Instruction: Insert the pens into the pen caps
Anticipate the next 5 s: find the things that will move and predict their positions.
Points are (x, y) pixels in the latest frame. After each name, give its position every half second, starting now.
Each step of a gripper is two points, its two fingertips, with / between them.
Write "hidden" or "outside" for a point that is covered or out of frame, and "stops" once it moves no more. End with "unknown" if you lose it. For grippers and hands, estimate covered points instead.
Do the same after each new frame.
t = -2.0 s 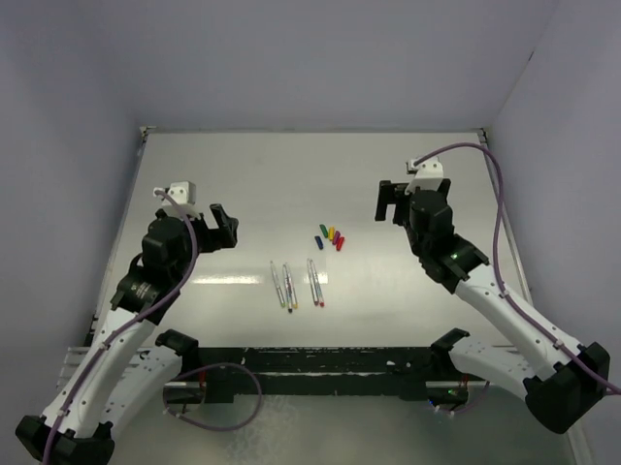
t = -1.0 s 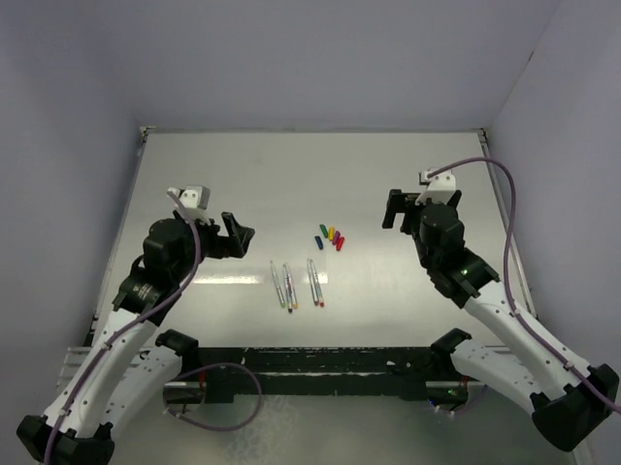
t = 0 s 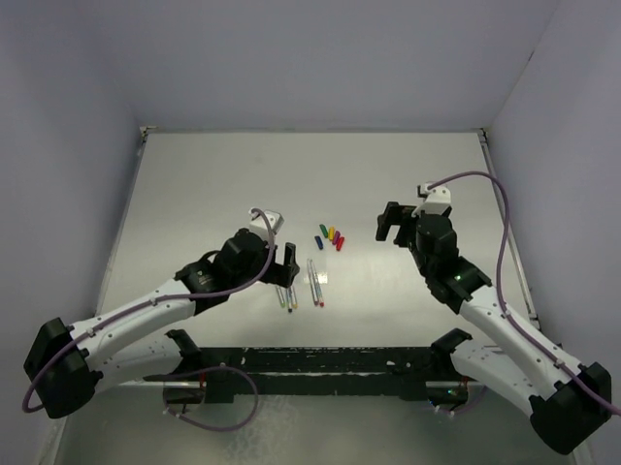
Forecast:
white pen with green end: (278, 284) (278, 284) (278, 284) (278, 284) (278, 284) (274, 285) (263, 289) (255, 290) (254, 290) (258, 289) (262, 288)
robot's left gripper: (268, 256)/(297, 267) (254, 252)/(286, 256) (248, 273)/(277, 274) (254, 278)/(275, 277) (259, 276)/(280, 276) (260, 280)/(280, 280) (258, 287)/(268, 288) (257, 288)/(268, 289) (250, 278)/(264, 279) (250, 287)/(263, 288) (258, 291)/(266, 292)
robot's right gripper: (380, 216)/(415, 217) (370, 220)/(403, 220) (369, 223)/(401, 224) (372, 224)/(404, 225) (372, 225)/(404, 226) (371, 225)/(402, 226) (371, 225)/(402, 226) (372, 225)/(403, 226) (372, 226)/(403, 227) stops

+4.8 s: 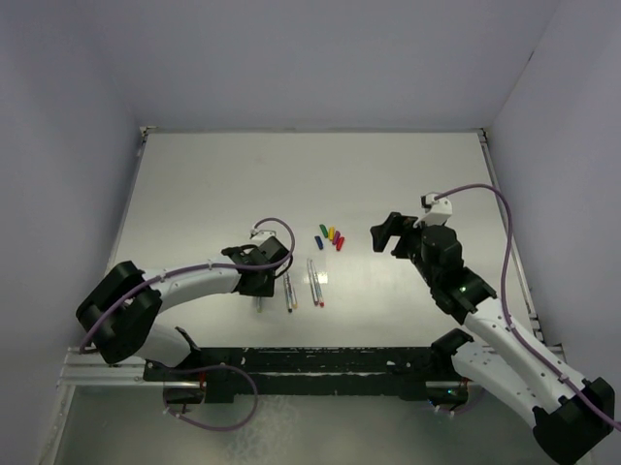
white pen with green end: (260, 289) (266, 288) (269, 287) (282, 286) (285, 288) (267, 295) (273, 293) stops
white pen with blue end: (287, 289) (287, 289) (287, 289) (295, 288) (301, 287) stops
white pen with yellow end: (291, 286) (291, 286) (291, 286) (299, 285) (305, 284) stops
robot's left gripper: (255, 291)/(266, 292) (265, 290)/(267, 290) (267, 289)/(274, 290) (280, 290)/(280, 290) (286, 294)/(286, 294) (268, 295)/(268, 295) (273, 293)/(273, 293) (279, 293)/(279, 293) stops
robot's right gripper: (373, 227)/(404, 229) (375, 233)/(402, 234) (374, 230)/(401, 232) (372, 229)/(402, 231) (367, 227)/(399, 228) (361, 218)/(381, 217) (340, 206)/(342, 205) (323, 219)/(330, 216) (319, 224)/(325, 222) stops

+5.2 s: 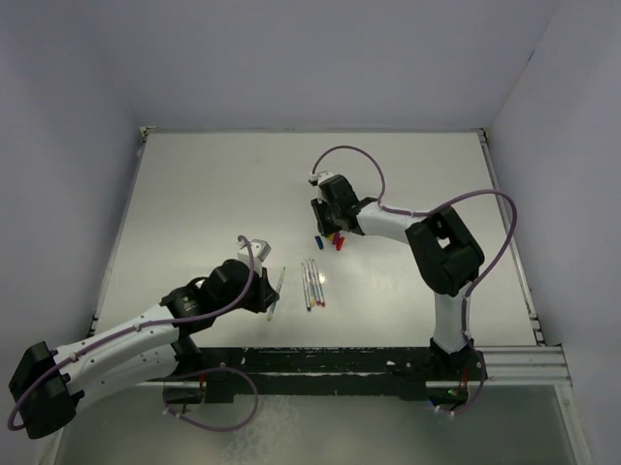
white pen with green end: (277, 294) (277, 293) (279, 287) (294, 269) (308, 252) (311, 246) (312, 245) (313, 244) (312, 247) stops
robot's left gripper: (278, 295)/(278, 295) (278, 295)/(278, 295) (279, 289)/(279, 289) (297, 271)/(297, 271) (310, 253)/(310, 253) (313, 248)/(313, 248) (312, 249)/(312, 249) stops
robot's right gripper: (320, 228)/(325, 226) (322, 228)/(325, 227) (317, 213)/(320, 213) (314, 205)/(316, 204) (319, 199)/(320, 198) (318, 199)/(319, 198) (317, 199)/(318, 198) (315, 201)/(316, 200) stops

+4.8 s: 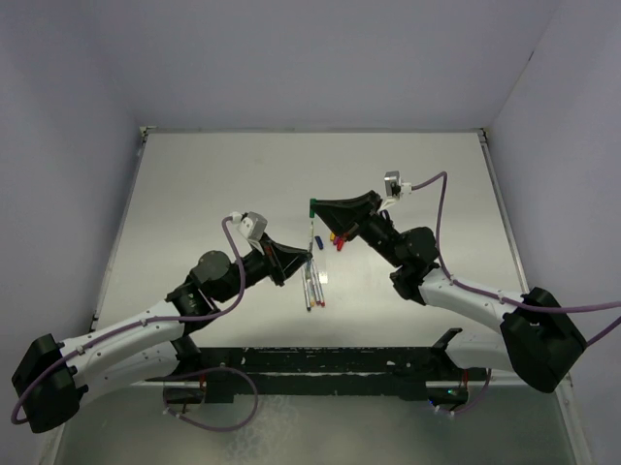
white pen with green end: (310, 250) (308, 248) (308, 249) (305, 248) (304, 246) (300, 247) (297, 246) (289, 246) (283, 245) (279, 245) (274, 249)
green pen cap: (312, 208) (312, 208) (310, 211) (307, 213) (304, 217) (300, 222) (295, 223) (287, 223) (281, 223) (277, 223) (274, 227)
robot's left gripper: (311, 252)/(311, 252) (309, 251)/(309, 251) (309, 251)/(309, 251) (307, 251)/(307, 251) (306, 247)/(306, 247) (301, 248)/(301, 248) (298, 246)/(298, 246) (289, 245)/(289, 245) (284, 246)/(284, 246) (281, 246)/(281, 246) (274, 250)/(274, 250)
robot's right gripper: (312, 203)/(313, 202) (312, 204)/(313, 203) (310, 206)/(311, 204) (308, 207)/(309, 206) (304, 212)/(305, 211) (299, 220)/(300, 219) (295, 222)/(296, 221) (287, 224)/(288, 223) (279, 224)/(281, 223) (281, 219)/(287, 215) (300, 215)/(332, 201)

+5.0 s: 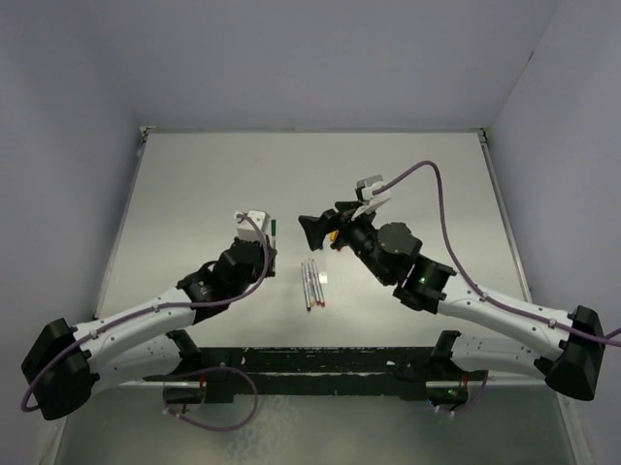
white pen with green end: (274, 249) (265, 222) (263, 217) (260, 220) (256, 225) (252, 230) stops
green pen cap: (274, 228) (263, 200) hidden hidden hidden hidden hidden (252, 212) stops
robot's left gripper: (274, 249)/(274, 249) (266, 219)/(266, 219) (265, 216)/(265, 216) (254, 227)/(256, 227) (251, 231)/(257, 231) (244, 222)/(259, 221) (273, 254)/(286, 256) (294, 281)/(304, 283) (298, 284)/(308, 286) (298, 286)/(307, 288) (296, 289)/(306, 291)
robot's right gripper: (300, 216)/(333, 203) (315, 220)/(349, 218) (323, 230)/(359, 228) (327, 238)/(362, 236) (326, 241)/(362, 239) (328, 242)/(363, 240) (346, 247)/(381, 250) (357, 250)/(390, 255) stops

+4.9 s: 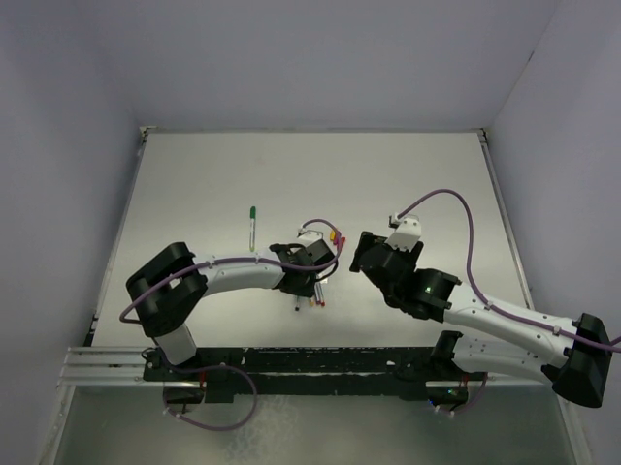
white pen with blue end: (300, 288) (300, 288) (298, 288) (300, 285) (287, 292) (284, 283) (284, 280) (289, 285) stops
robot's left gripper: (297, 289)/(306, 291) (294, 291)/(303, 293) (296, 292)/(300, 293) (298, 292)/(299, 292) (289, 294)/(290, 294) (282, 282)/(283, 282) (285, 287)/(285, 288) stops
robot's right gripper: (357, 251)/(390, 256) (354, 251)/(387, 256) (353, 253)/(386, 257) (354, 251)/(386, 256) (353, 245)/(382, 248) (338, 221)/(361, 220) (315, 225)/(330, 220) (314, 233)/(324, 229) (315, 237)/(321, 235) (316, 238)/(322, 236) (315, 242)/(320, 240)

